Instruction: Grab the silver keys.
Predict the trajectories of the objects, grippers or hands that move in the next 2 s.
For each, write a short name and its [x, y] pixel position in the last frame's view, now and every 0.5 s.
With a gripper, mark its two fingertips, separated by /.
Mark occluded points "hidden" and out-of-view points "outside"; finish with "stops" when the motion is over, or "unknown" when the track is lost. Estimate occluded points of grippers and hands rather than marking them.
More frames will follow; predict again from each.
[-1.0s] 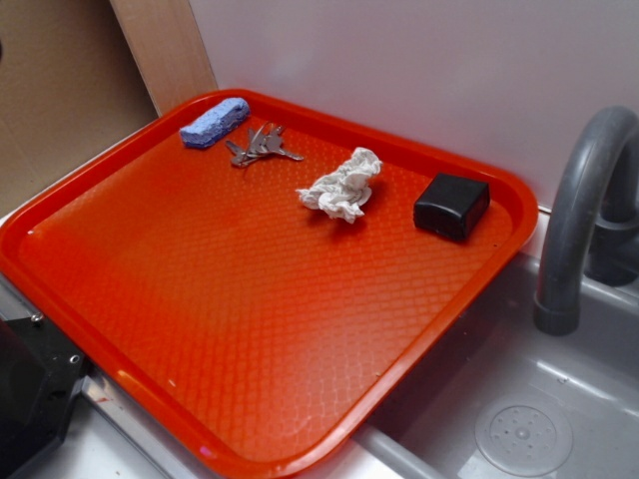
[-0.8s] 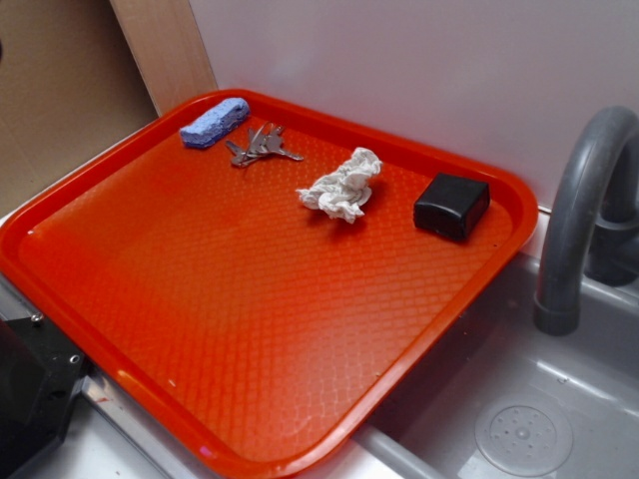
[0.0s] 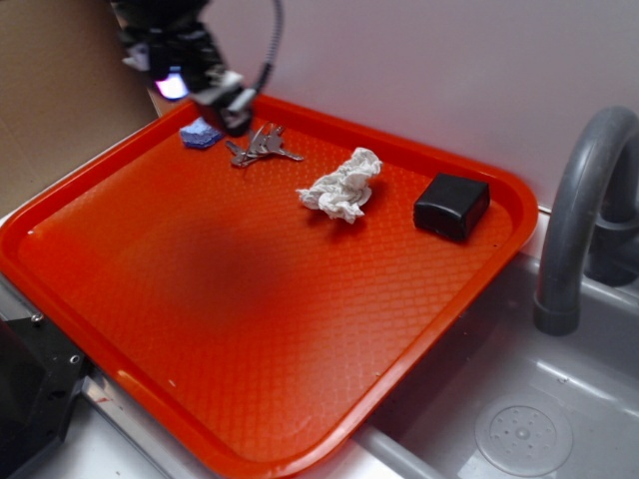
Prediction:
robot's right gripper: [177, 90]/[225, 115] [227, 83]/[277, 114] [240, 117]/[288, 147] [251, 130]/[288, 152] [254, 137]/[269, 146]

